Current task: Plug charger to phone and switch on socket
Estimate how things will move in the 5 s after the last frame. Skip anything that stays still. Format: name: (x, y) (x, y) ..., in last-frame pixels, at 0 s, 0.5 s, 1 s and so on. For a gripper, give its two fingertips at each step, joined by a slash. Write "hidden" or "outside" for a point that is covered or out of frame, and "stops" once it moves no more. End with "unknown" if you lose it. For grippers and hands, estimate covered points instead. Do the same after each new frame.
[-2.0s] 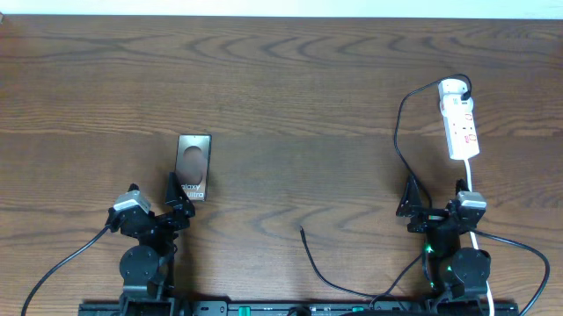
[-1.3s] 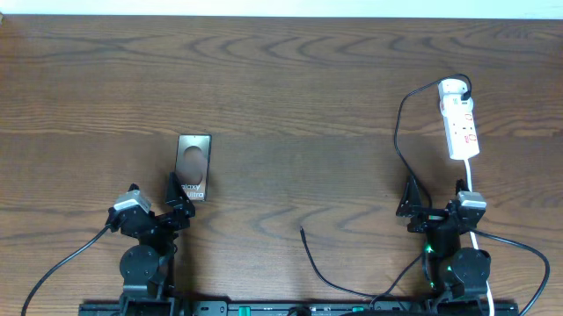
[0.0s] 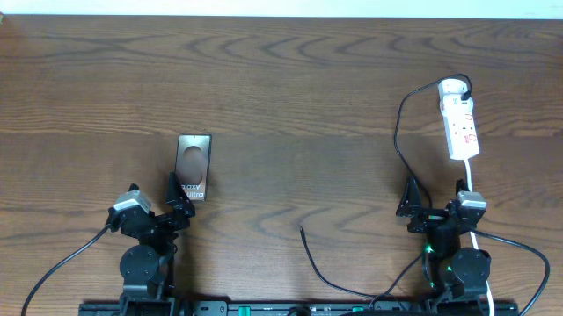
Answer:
robot's left gripper: (140, 185)/(174, 175) (140, 185)/(174, 175) (140, 185)/(174, 175) (140, 185)/(174, 175) (137, 185)/(172, 174) (127, 173)/(166, 161) (135, 101)/(179, 99) (161, 123)/(195, 123) (160, 123)/(204, 124) (166, 155)/(208, 157) (174, 168)/(213, 169)

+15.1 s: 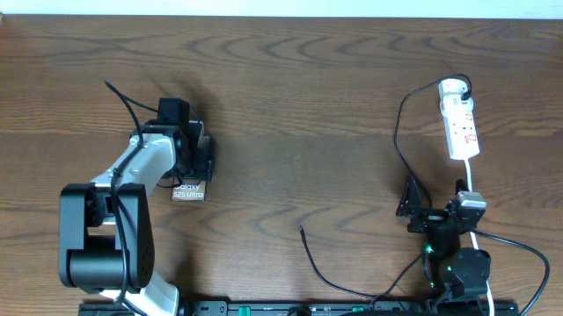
Galaxy smartphone: (192, 168) (189, 147) (201, 139) (224, 140) (241, 142) (225, 149) (209, 156) (194, 162) (194, 164) (200, 163) (207, 162)
robot's left gripper: (180, 170)/(208, 172) (178, 150)/(208, 149) (186, 148)/(211, 130) (225, 153)/(231, 122) (245, 155)/(243, 118) (210, 174)/(213, 141) (195, 175)/(199, 143) (193, 176)/(196, 144) (190, 179)/(192, 146) (201, 176)/(199, 143) (205, 176)/(200, 143)
robot's right gripper: (411, 177)/(456, 181) (411, 177)/(456, 181) (411, 177)/(456, 181) (411, 177)/(456, 181) (411, 177)/(456, 181) (399, 180)/(444, 179) (380, 167)/(420, 160) (312, 114)/(320, 111) (255, 142)/(257, 136) (239, 144)/(250, 140) (220, 158)/(235, 151)

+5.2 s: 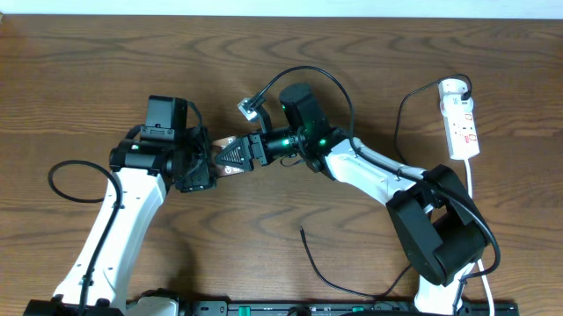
Galaxy smartphone: (210, 162) (212, 162) (212, 162) (212, 162) (212, 162) (214, 166) (220, 160) (260, 121) (264, 83) (258, 63) (238, 69)
robot's left gripper: (212, 175)/(207, 143) (217, 176)/(212, 143) (219, 176)/(214, 143) (219, 176)/(214, 143) (219, 175)/(214, 143) (214, 164)/(211, 147) (221, 175)/(215, 135) (226, 162)/(223, 121) (217, 128)/(221, 89) (214, 97)/(219, 60) (215, 85)/(223, 50)
robot's right gripper: (217, 159)/(231, 153) (215, 160)/(224, 156) (209, 164)/(218, 159) (211, 162)/(217, 159) (214, 160)/(216, 159) (218, 160)/(218, 159) (223, 153)/(224, 153) (265, 114)/(265, 114) (287, 69)/(287, 70) (269, 59)/(269, 60) (247, 68)/(246, 68)

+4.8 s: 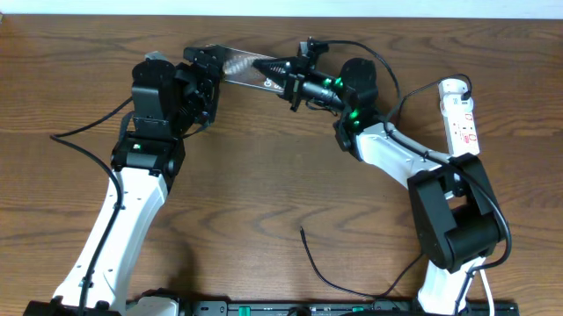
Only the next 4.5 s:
Galaxy smartphone: (245, 68) (229, 70) (228, 70) (227, 69) (227, 68) (227, 66) (226, 66) (221, 66) (211, 66) (176, 75)
robot's left gripper: (216, 85)/(222, 49) (214, 83)/(222, 48) (210, 65)/(213, 47) (208, 61)/(210, 49) (211, 52)/(213, 46) (212, 49)/(212, 47) (212, 49)/(212, 47) (212, 49)/(212, 47) (199, 48)/(199, 47) (153, 55)/(152, 54)
robot's right gripper: (255, 66)/(255, 66) (240, 68)/(240, 69) (239, 69)/(239, 69) (237, 69)/(237, 70) (239, 66)/(238, 67) (239, 66)/(238, 66) (239, 66)/(238, 67) (231, 70)/(229, 88) (231, 63)/(227, 98) (251, 64)/(249, 91)

